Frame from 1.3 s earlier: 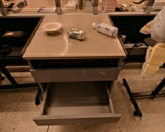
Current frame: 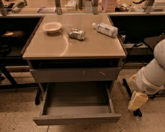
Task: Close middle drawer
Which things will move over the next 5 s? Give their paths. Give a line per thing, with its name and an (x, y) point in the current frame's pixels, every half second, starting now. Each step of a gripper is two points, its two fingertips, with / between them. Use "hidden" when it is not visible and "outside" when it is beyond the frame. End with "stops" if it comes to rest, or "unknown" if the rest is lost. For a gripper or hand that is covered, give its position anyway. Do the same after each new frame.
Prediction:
robot gripper: (129, 80)/(131, 109) (126, 97)/(127, 107) (126, 104)/(127, 107) (122, 114)/(123, 117) (118, 118)/(119, 120) (119, 117)/(120, 119) (118, 118)/(118, 120) (104, 124)/(104, 126) (92, 127)/(92, 130) (89, 120)/(89, 123) (89, 117)/(89, 120)

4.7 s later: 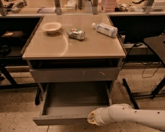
gray wooden drawer: (77, 104) (77, 102) (77, 102) (77, 102) (77, 101) (77, 96) (77, 91) (77, 90) (77, 87) stops
robot gripper: (88, 118)/(88, 120) (91, 118)/(91, 120) (95, 119)/(95, 121) (95, 118)/(95, 123) (95, 117)/(96, 128) (96, 110)/(98, 129) (95, 106)/(95, 119) (94, 102)/(94, 105) (94, 100)/(94, 102) (94, 98)/(94, 104) (94, 96)/(94, 106)

